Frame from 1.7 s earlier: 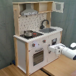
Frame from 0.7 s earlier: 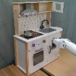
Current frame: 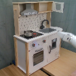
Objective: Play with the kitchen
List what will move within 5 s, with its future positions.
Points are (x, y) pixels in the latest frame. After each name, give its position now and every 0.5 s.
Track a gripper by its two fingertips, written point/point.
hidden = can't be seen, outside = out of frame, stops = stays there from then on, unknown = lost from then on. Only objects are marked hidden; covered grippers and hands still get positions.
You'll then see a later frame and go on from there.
gripper: (59, 31)/(64, 32) (63, 25)/(69, 27) (68, 20)/(73, 23) (73, 15)/outside outside outside outside outside outside outside outside

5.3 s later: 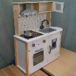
white toy microwave door: (58, 7) (58, 7) (58, 7) (58, 7) (58, 7) (58, 7) (58, 7) (58, 7) (58, 7) (56, 7) (55, 7)
gripper: outside outside outside outside/(75, 11) (74, 4)/(73, 10) (72, 2)/(71, 9) (70, 2)/(69, 8) (69, 5)/(69, 5) (65, 7)/(65, 7) (61, 7)/(61, 7) (57, 7)/(57, 7)

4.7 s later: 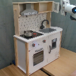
white toy microwave door: (56, 7) (54, 7) (52, 7) (50, 7) (48, 7) (47, 7) (47, 7) stops
gripper: (59, 6)/(59, 6) (56, 7)/(56, 7) (52, 7)/(52, 7) (49, 6)/(49, 6) (47, 6)/(47, 6) (45, 6)/(45, 6) (43, 6)/(43, 6) (43, 4)/(43, 4) (43, 5)/(43, 5) (43, 2)/(43, 8) (44, 3)/(45, 10)

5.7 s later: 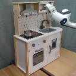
gripper: (45, 7)/(46, 13) (43, 12)/(45, 18) (44, 16)/(45, 21) (44, 19)/(45, 26) (46, 22)/(47, 29) (48, 23)/(49, 30) (50, 23)/(51, 30) (51, 22)/(52, 30) (49, 22)/(50, 29) (46, 21)/(48, 28) (44, 20)/(47, 27)

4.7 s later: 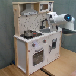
gripper: (46, 20)/(48, 27) (43, 20)/(46, 27) (41, 21)/(45, 27) (39, 22)/(44, 28) (38, 23)/(43, 28) (38, 24)/(43, 28) (38, 24)/(43, 28) (38, 25)/(44, 29) (38, 26)/(44, 29) (38, 27)/(44, 29) (37, 27)/(44, 30)

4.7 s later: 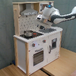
gripper: (38, 27)/(44, 29) (37, 27)/(43, 30) (36, 28)/(42, 30) (35, 28)/(41, 30) (33, 29)/(39, 31) (31, 29)/(37, 31) (30, 29)/(36, 32) (28, 29)/(34, 32) (27, 29)/(33, 31) (26, 29)/(33, 31) (26, 28)/(32, 30)

